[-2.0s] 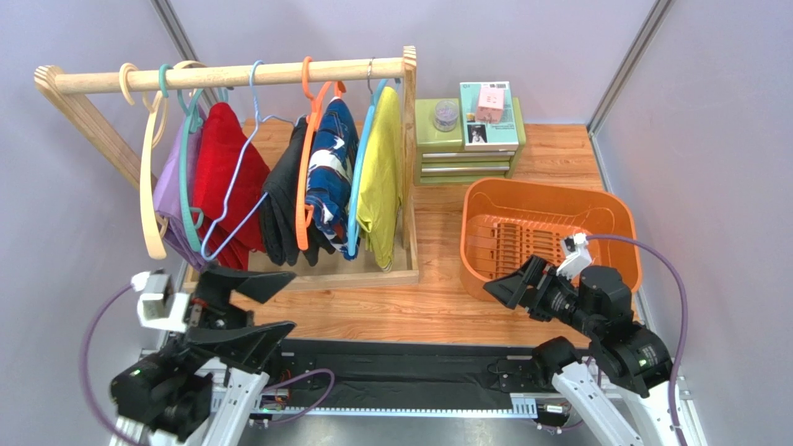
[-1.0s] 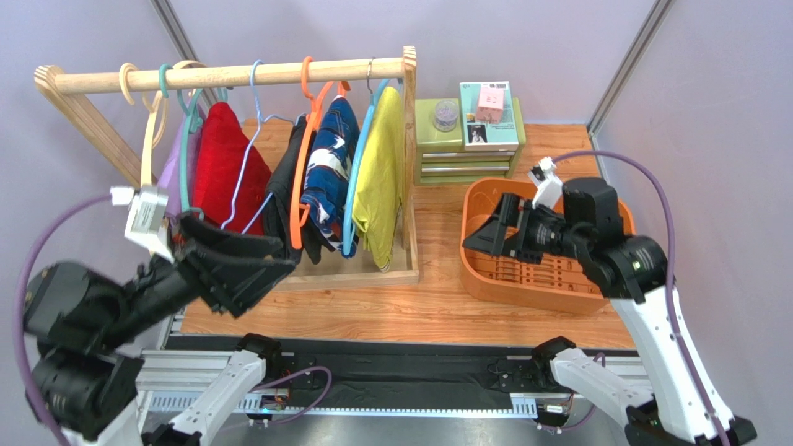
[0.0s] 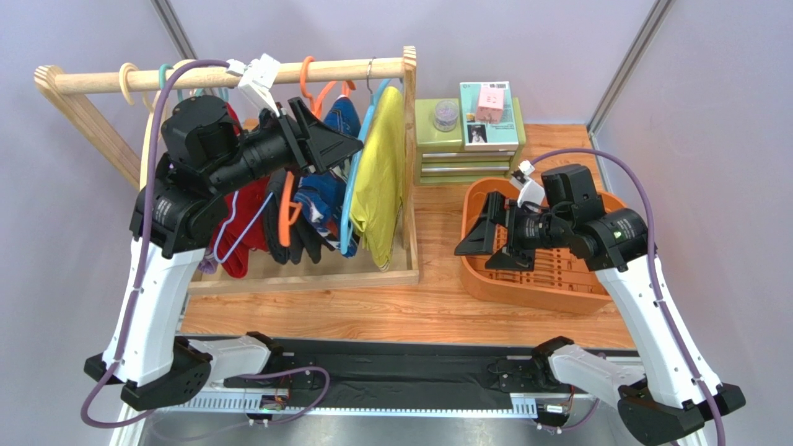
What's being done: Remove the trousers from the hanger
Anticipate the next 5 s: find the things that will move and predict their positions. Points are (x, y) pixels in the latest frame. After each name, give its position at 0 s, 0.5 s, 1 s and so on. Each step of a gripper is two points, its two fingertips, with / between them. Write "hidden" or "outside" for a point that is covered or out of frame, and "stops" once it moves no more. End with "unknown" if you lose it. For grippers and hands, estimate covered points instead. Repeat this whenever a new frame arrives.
yellow trousers: (378, 175) (375, 176) (375, 176) (374, 177) (368, 178) (361, 186) (346, 200) (332, 213) (326, 221) (322, 224) (320, 228)
light blue plastic hanger: (362, 157) (357, 157) (357, 158) (355, 157) (345, 155) (335, 161) (317, 176) (304, 187) (294, 196) (290, 201) (286, 207)
orange plastic hanger: (306, 152) (302, 151) (305, 152) (304, 151) (300, 151) (295, 149) (295, 150) (291, 149) (286, 148) stops
robot's left gripper: (345, 142)/(363, 142) (351, 139)/(369, 137) (367, 139)/(377, 137) (373, 136)/(374, 136) (362, 133)/(363, 132) (354, 142)/(355, 142) (330, 164)/(331, 163) (316, 166)/(316, 166) (299, 175)/(300, 174) (298, 179)/(298, 178) (296, 185)/(296, 184)
robot's right gripper: (456, 248)/(483, 265) (459, 247)/(485, 265) (461, 247)/(487, 265) (465, 248)/(490, 267) (461, 243)/(487, 263) (459, 243)/(486, 260) (440, 261)/(471, 261) (351, 290)/(389, 257) (295, 291)/(336, 251) (274, 308)/(314, 265) (292, 269)/(319, 248)

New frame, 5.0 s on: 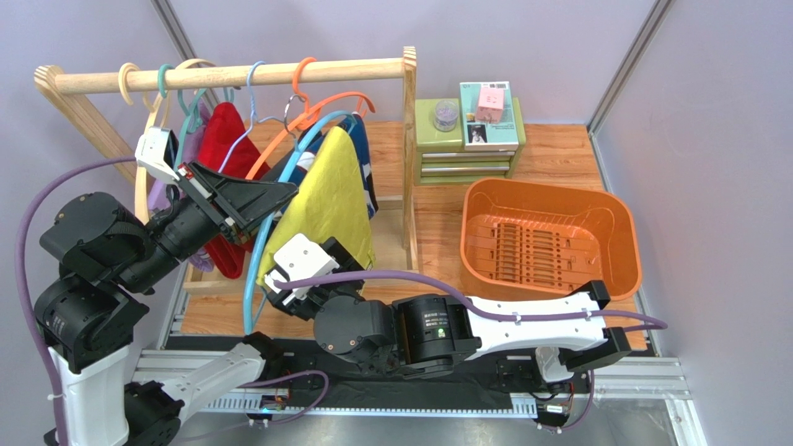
yellow trousers: (320, 228) (331, 230) (325, 230) (324, 230) (330, 225) (331, 224) (330, 221) (333, 219) (337, 224) (339, 228) (360, 221)
light blue plastic hanger: (286, 207) (292, 204) (289, 205) (291, 204) (295, 202) (295, 199) (295, 197) (299, 196) (301, 203) (299, 212) (299, 222)
robot's left gripper: (296, 185)/(296, 184) (303, 183)/(303, 182) (307, 185)/(307, 184) (311, 184)/(311, 183) (315, 180)/(315, 179) (315, 178)/(315, 176) (317, 178)/(317, 177) (318, 175)/(318, 174) (318, 185)/(318, 184) (313, 196)/(312, 195) (317, 203)/(317, 202)
robot's right gripper: (292, 269)/(319, 248) (325, 250)/(342, 238) (299, 272)/(333, 244) (284, 266)/(330, 236) (310, 249)/(347, 229) (316, 235)/(350, 219) (305, 226)/(336, 216) (325, 219)/(326, 218) (334, 224)/(336, 224) (350, 207)/(352, 206) (378, 200)/(380, 199)

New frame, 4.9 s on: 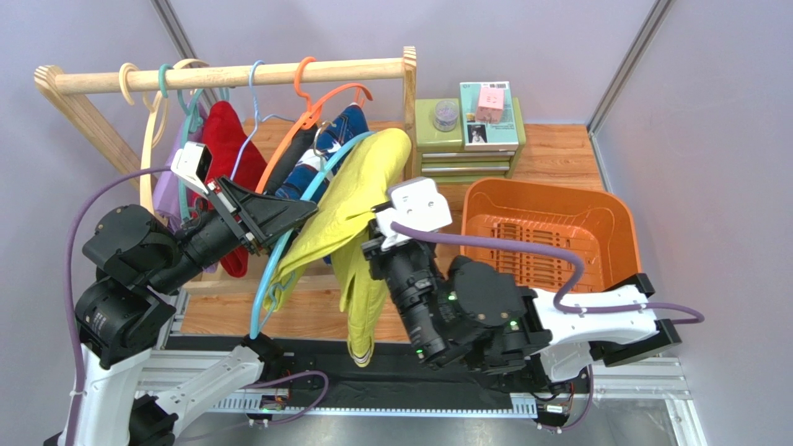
yellow trousers: (354, 223) (402, 203) (458, 226) (454, 232) (449, 235) (496, 178) (560, 211) (578, 233) (520, 223) stops
robot's right gripper: (371, 203)/(373, 202) (450, 166)/(452, 166) (487, 187)/(489, 187) (457, 197)/(459, 196) (461, 190)/(463, 190) (533, 133)/(535, 134) (597, 159)/(599, 159) (607, 192)/(609, 192) (534, 182)/(536, 182) (511, 182)/(512, 182) (520, 179)/(530, 184)

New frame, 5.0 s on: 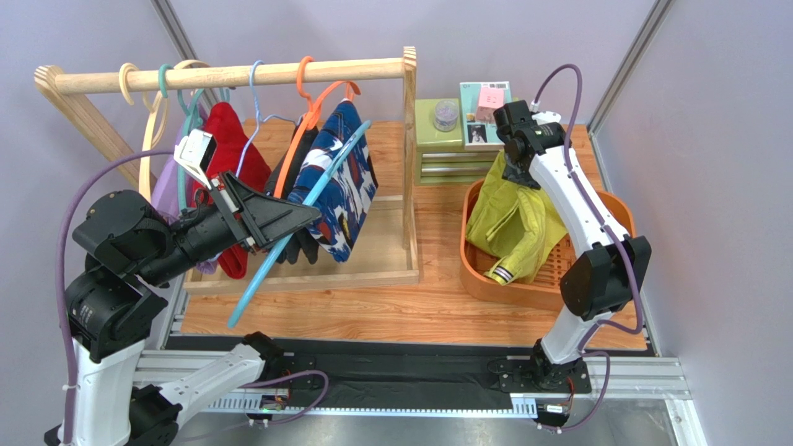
light blue plastic hanger: (299, 221) (312, 216) (321, 208) (322, 209) (304, 208) (310, 212) (307, 210) (305, 196) (337, 194) (347, 187) (336, 170)
robot's left gripper: (321, 209)/(321, 208) (334, 206)/(335, 206) (340, 201)/(340, 200) (337, 196)/(337, 195) (316, 197)/(316, 196) (320, 201)/(319, 200) (318, 204)/(317, 203) (306, 207)/(304, 207) (323, 225)/(309, 218) (290, 252)/(279, 260) (284, 245)/(279, 255)
robot's right gripper: (519, 179)/(531, 185) (515, 170)/(553, 184) (448, 233)/(484, 231) (327, 297)/(357, 274) (286, 280)/(305, 263) (275, 293)/(291, 272) (261, 291)/(272, 278) (260, 295)/(260, 295) (307, 301)/(307, 301) (318, 286)/(318, 286) (304, 236)/(304, 236)

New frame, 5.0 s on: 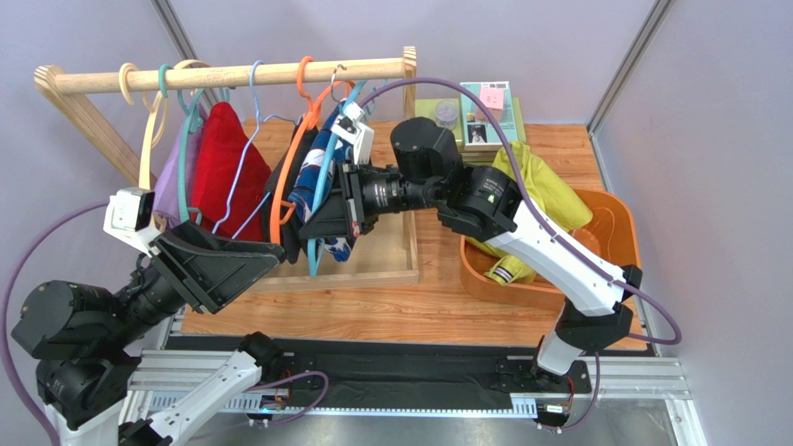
light blue plastic hanger: (335, 168) (345, 154) (360, 152) (371, 158) (386, 159) (373, 157) (377, 157) (369, 157) (366, 156) (372, 157) (377, 157)
robot's left gripper: (282, 244)/(277, 254) (264, 242)/(262, 256) (275, 236)/(276, 247) (287, 231)/(290, 239) (297, 223)/(301, 228) (283, 177)/(293, 183) (290, 145)/(310, 148) (295, 144)/(319, 146) (312, 150)/(319, 151) (319, 149)/(322, 148) (317, 142)/(320, 141)
robot's right gripper: (304, 232)/(304, 232) (307, 203)/(307, 203) (324, 206)/(324, 206) (348, 212)/(352, 213) (363, 220)/(373, 222) (391, 227)/(415, 226) (439, 243)/(462, 240) (448, 250)/(471, 247) (446, 253)/(469, 251) stops

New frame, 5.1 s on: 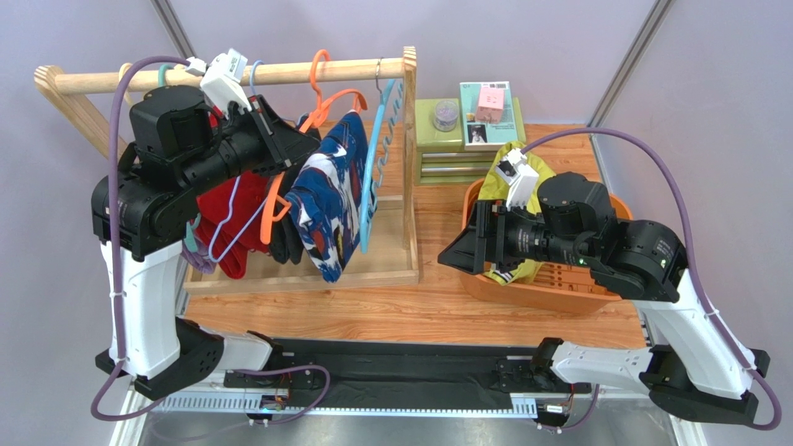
light blue plastic hanger: (378, 157) (378, 158) (382, 159) (378, 159) (383, 158) (391, 157) (387, 157) (391, 157) stops
orange plastic hanger: (302, 151) (287, 155) (276, 172) (270, 194) (265, 219) (266, 223) (265, 224) (263, 229) (267, 228) (274, 227) (276, 219)
blue patterned trousers: (331, 195) (321, 193) (317, 204) (309, 225) (303, 248) (304, 251) (301, 251) (300, 256) (308, 255) (318, 254) (320, 244)
robot's left gripper: (316, 142)/(319, 141) (301, 143)/(303, 143) (288, 164)/(290, 163) (284, 187)/(286, 186) (276, 211)/(277, 210) (279, 216)/(281, 215) (280, 216)/(281, 216) (281, 223)/(282, 222) (283, 224)/(284, 223) (286, 223)/(287, 223) (289, 218)/(290, 217)
robot's right gripper: (439, 255)/(463, 254) (429, 253)/(454, 250) (401, 260)/(427, 245) (327, 262)/(362, 233) (279, 296)/(317, 254) (263, 312)/(303, 268) (261, 288)/(307, 252) (247, 300)/(290, 261) (266, 294)/(309, 258) (292, 284)/(335, 250) (295, 269)/(323, 247)

